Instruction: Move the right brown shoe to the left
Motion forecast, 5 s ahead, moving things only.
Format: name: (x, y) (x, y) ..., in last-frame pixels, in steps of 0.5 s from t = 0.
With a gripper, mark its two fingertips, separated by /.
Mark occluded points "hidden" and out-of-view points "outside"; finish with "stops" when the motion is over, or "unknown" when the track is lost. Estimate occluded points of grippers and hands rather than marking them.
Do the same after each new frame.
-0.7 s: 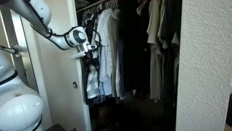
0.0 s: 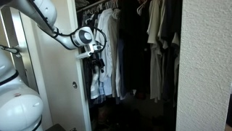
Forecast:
gripper: (103, 72)/(95, 73) (124, 78)/(115, 77) (141, 87)/(130, 85) (148, 101)/(137, 96) (149, 101)/(137, 97) (150, 109)/(139, 104) (153, 115)/(142, 111) (155, 119)/(144, 115) (155, 128)/(146, 124) (153, 126)/(151, 126) (153, 126)/(152, 126)

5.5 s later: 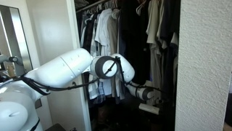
brown shoe: (156, 127) (151, 122) (145, 116) (136, 109) (125, 103) (118, 105) (112, 108) (109, 112) (110, 115) (112, 117) (112, 117)
gripper: (152, 124)/(151, 124) (147, 118)/(147, 118) (143, 108)/(142, 108) (135, 98)/(134, 98) (123, 95)/(123, 95) (116, 95)/(115, 95) (109, 101)/(109, 101) (107, 105)/(107, 105) (110, 106)/(110, 106) (113, 109)/(110, 110) (115, 109)/(108, 111)

